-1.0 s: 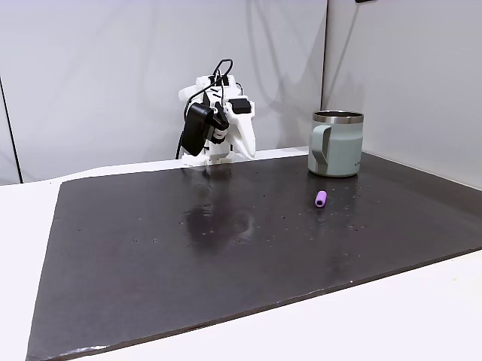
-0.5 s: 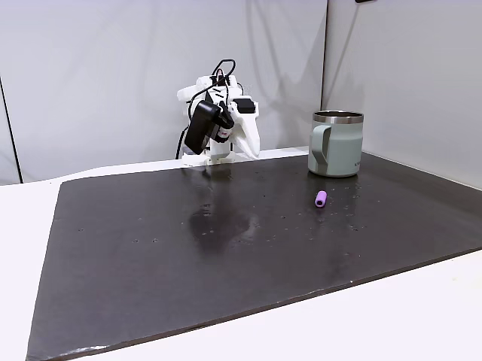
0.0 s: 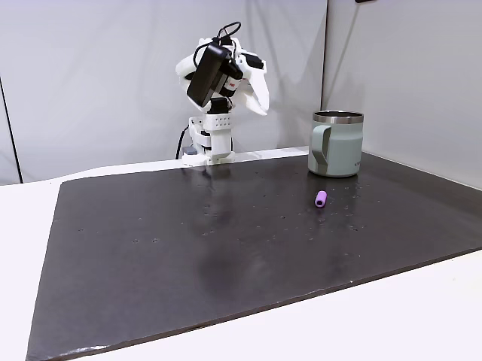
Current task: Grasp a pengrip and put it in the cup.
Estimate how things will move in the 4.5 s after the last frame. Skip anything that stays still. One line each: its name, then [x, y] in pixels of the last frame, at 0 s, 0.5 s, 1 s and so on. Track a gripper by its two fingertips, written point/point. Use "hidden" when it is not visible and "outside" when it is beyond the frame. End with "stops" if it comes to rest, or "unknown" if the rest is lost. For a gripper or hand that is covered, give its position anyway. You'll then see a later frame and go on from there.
purple pen grip: [321, 199] [321, 199] [321, 199] [321, 199] [320, 199] [313, 197] [304, 173] [305, 104] [322, 99] [337, 94]
white robot gripper: [265, 115]/[267, 111] [290, 121]/[300, 113] [304, 148]/[329, 138] [305, 178]/[333, 172] [305, 203]/[330, 201] [308, 202]/[318, 200] [301, 178]/[307, 176] [301, 108]/[308, 106] [319, 102]/[326, 100] [334, 98]/[340, 95]

